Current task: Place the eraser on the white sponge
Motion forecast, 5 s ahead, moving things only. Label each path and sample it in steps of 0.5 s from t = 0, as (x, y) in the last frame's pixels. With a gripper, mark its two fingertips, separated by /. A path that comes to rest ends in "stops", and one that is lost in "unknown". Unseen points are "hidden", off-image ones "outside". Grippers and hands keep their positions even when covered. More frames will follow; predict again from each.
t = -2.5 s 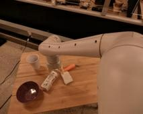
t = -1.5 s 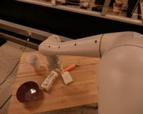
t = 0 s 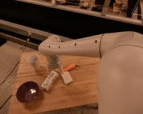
robot's right gripper: (50, 75)/(63, 74) (50, 75)/(64, 74) (50, 75)/(64, 74) (51, 72)/(64, 69) (50, 65)/(62, 61) (51, 61)/(63, 59) (50, 61)/(62, 60) (49, 64)/(60, 62) (49, 64)/(59, 62) (50, 64)/(58, 62) (54, 63)/(55, 63)

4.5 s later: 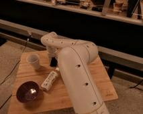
black eraser: (54, 61) (54, 61) (54, 60) (55, 60) (58, 65) (61, 71) (63, 75) (65, 77) (65, 78) stops
robot's right gripper: (50, 64)/(58, 62) (54, 63)/(55, 63) (55, 61)/(55, 61) (55, 62)/(56, 61) (58, 66)/(59, 66) (62, 71)/(63, 71) (63, 75)/(64, 74) (65, 77)/(66, 77) (65, 78)/(66, 78) (62, 79)/(70, 77) (59, 79)/(74, 75)

